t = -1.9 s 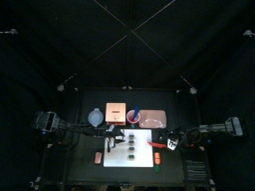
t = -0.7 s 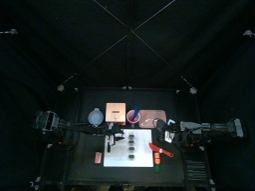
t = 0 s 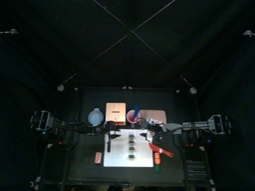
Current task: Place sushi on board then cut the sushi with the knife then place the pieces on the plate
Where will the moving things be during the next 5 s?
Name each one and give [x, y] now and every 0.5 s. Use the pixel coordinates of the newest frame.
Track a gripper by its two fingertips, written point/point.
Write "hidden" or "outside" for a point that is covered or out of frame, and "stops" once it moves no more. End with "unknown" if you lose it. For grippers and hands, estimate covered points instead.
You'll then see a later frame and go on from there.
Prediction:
dark green sushi piece: [131, 137] [131, 137] [131, 137] [132, 136] [137, 132] [144, 123] [143, 121] stops
right gripper: [139, 134]/[141, 128] [132, 138]/[133, 132] [131, 139]/[131, 134] [131, 139]/[131, 134] [136, 134]/[137, 130] [143, 125]/[145, 121] [142, 124]/[144, 120] [139, 131]/[141, 126] [137, 137]/[138, 132] [135, 143]/[135, 137] [135, 142]/[135, 136]

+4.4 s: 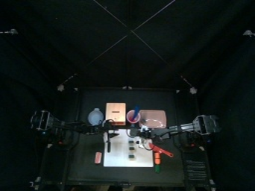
dark green sushi piece: [131, 142] [133, 141] [134, 139] [135, 138] [140, 131] [144, 125] [148, 119] stops
dark green sushi piece: [131, 149] [131, 149] [131, 149] [131, 149] [131, 149] [131, 149] [131, 149] [131, 149] [131, 149] [131, 149] [134, 144]
right gripper: [135, 143]/[135, 137] [135, 142]/[135, 136] [135, 141]/[135, 136] [135, 140]/[135, 136] [139, 133]/[140, 129] [142, 127]/[145, 123] [146, 121]/[149, 116] [140, 135]/[141, 129] [133, 149]/[133, 143] [131, 151]/[131, 147] [134, 146]/[134, 142]

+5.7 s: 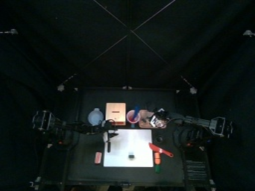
dark green sushi piece: [131, 157] [131, 157] [131, 157] [131, 157] [131, 157] [131, 157] [131, 157] [132, 156] [141, 141] [155, 120] [159, 118]
right gripper: [149, 121]/[151, 118] [150, 121]/[153, 117] [151, 120]/[154, 116] [145, 134]/[147, 128] [138, 147]/[138, 141] [133, 156]/[132, 150] [131, 159]/[131, 154] [132, 158]/[131, 154] [140, 143]/[141, 139] [153, 122]/[155, 118] [157, 120]/[160, 116]

